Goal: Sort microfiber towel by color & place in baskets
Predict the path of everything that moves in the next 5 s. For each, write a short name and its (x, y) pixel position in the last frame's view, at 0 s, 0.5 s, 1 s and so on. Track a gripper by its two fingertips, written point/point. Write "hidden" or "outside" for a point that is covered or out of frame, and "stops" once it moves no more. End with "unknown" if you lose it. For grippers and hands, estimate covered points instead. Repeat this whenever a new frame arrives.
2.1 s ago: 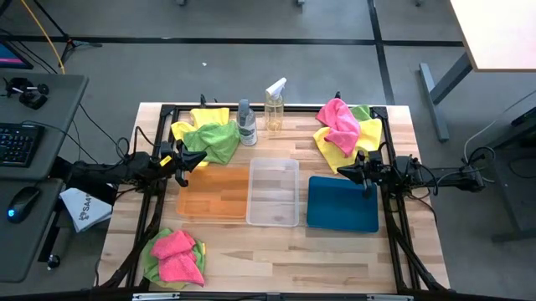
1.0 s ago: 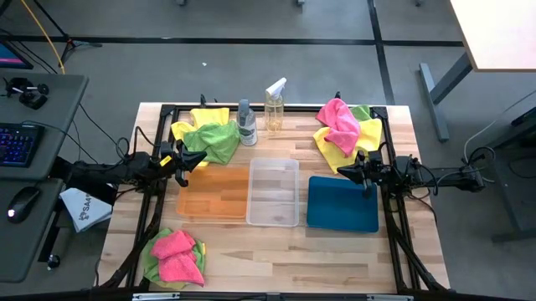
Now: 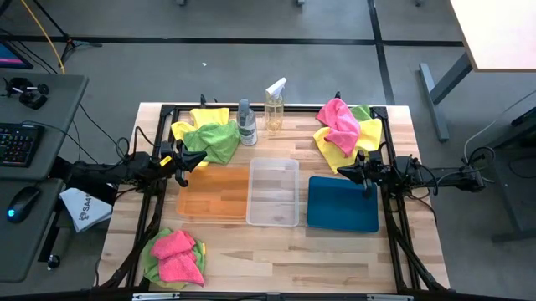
green towel: (213, 141) (213, 141) (213, 141) (213, 141) (213, 141) (213, 141) (213, 141) (213, 141) (208, 139) (229, 157) (270, 189)
robot's left gripper: (207, 154)/(207, 154) (207, 154)/(207, 154) (207, 154)/(207, 154) (207, 154)/(207, 154) (207, 154)/(207, 154) (208, 144)/(208, 145) (212, 143)/(219, 151) (214, 139)/(219, 147) (215, 142)/(215, 143) (212, 140)/(212, 140) (252, 155)/(252, 155)

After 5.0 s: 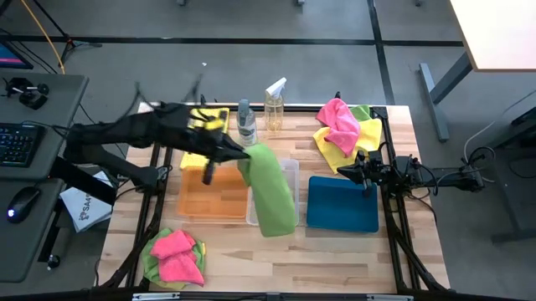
green towel: (270, 189) (280, 178) (283, 202) (281, 200) (279, 199) stops
yellow towel: (201, 135) (201, 135) (201, 135) (201, 135) (201, 135) (201, 135) (201, 136) (202, 136) (203, 138) (205, 141) (206, 160)
robot's left gripper: (252, 155)/(252, 155) (282, 179)/(282, 179) (269, 191)/(269, 191) (252, 179)/(252, 179) (266, 180)/(266, 180) (271, 193)/(271, 194) (266, 176)/(266, 187) (211, 148)/(218, 158) (204, 137)/(214, 143) (208, 148)/(211, 149) (203, 134)/(203, 134)

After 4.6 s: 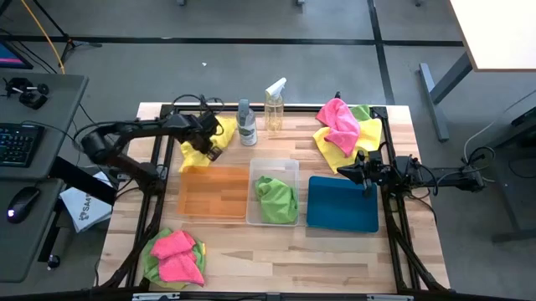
yellow towel: (205, 141) (206, 164) (199, 187) (206, 192) (216, 193) stops
robot's left gripper: (207, 147)/(208, 147) (201, 138)/(201, 138) (189, 181)/(189, 181) (212, 189)/(212, 189) (225, 190)/(225, 190) (221, 187)/(221, 191) (239, 169)/(239, 180) (239, 119)/(242, 125) (233, 102)/(238, 109) (217, 106)/(222, 113) (211, 115)/(217, 121)
robot's right gripper: (338, 170)/(338, 170) (338, 170)/(338, 170) (338, 170)/(338, 170) (338, 170)/(338, 170) (338, 170)/(338, 170) (338, 170)/(338, 170) (338, 170)/(338, 170) (355, 134)/(355, 134) (369, 113)/(369, 113) (351, 119)/(351, 119) (354, 129)/(364, 132)

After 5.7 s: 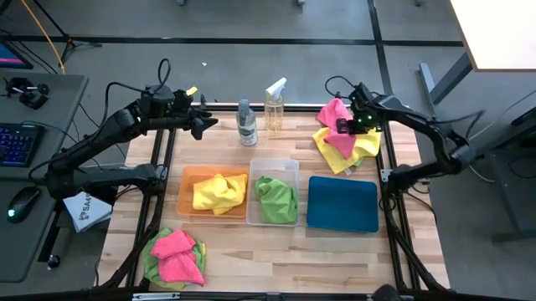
pink towel: (338, 127) (338, 161) (350, 190) (349, 204) (342, 205) (340, 205) stops
yellow towel: (347, 141) (347, 141) (347, 141) (347, 141) (347, 141) (347, 141) (347, 141) (346, 142) (346, 143) (344, 146) (342, 126)
green towel: (353, 134) (353, 134) (353, 134) (353, 134) (353, 134) (353, 134) (353, 134) (353, 134) (353, 134) (351, 135) (333, 146)
robot's left gripper: (211, 115)/(217, 120) (216, 106)/(221, 111) (218, 107)/(224, 111) (218, 107)/(224, 112) (218, 108)/(224, 113) (218, 108)/(224, 113) (218, 108)/(224, 113) (218, 108)/(224, 112) (225, 123)/(228, 127) (231, 135)/(233, 141) (232, 127)/(234, 133)
robot's right gripper: (348, 133)/(348, 133) (344, 139)/(344, 139) (355, 190)/(355, 190) (343, 197)/(343, 197) (331, 211)/(331, 211) (333, 206)/(333, 206) (339, 206)/(343, 197) (339, 161)/(351, 158) (337, 146)/(349, 142) (343, 147)/(344, 147) (351, 117)/(352, 117)

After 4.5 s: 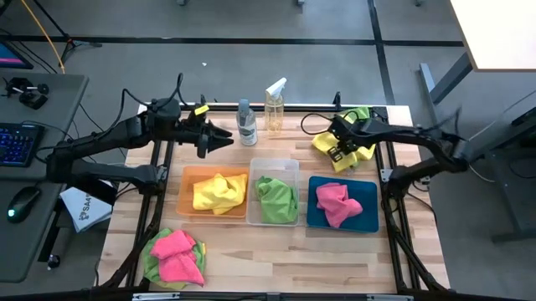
yellow towel: (344, 146) (342, 126) (336, 117) (332, 133) (328, 138) (327, 136) (328, 145) (328, 145) (328, 145) (328, 145) (330, 140)
green towel: (351, 135) (333, 146) (333, 148) (334, 154) stops
robot's left gripper: (231, 135)/(233, 141) (232, 127)/(234, 133) (232, 124)/(234, 131) (235, 126)/(238, 133) (241, 129)/(244, 136) stops
robot's right gripper: (343, 147)/(344, 147) (351, 117)/(352, 117) (348, 109)/(349, 109) (344, 121)/(345, 121) (339, 129)/(342, 128) (339, 119)/(342, 117) (349, 140)/(354, 137) (348, 152)/(355, 154) (348, 148)/(354, 151) (349, 149)/(354, 153) (349, 141)/(349, 141)

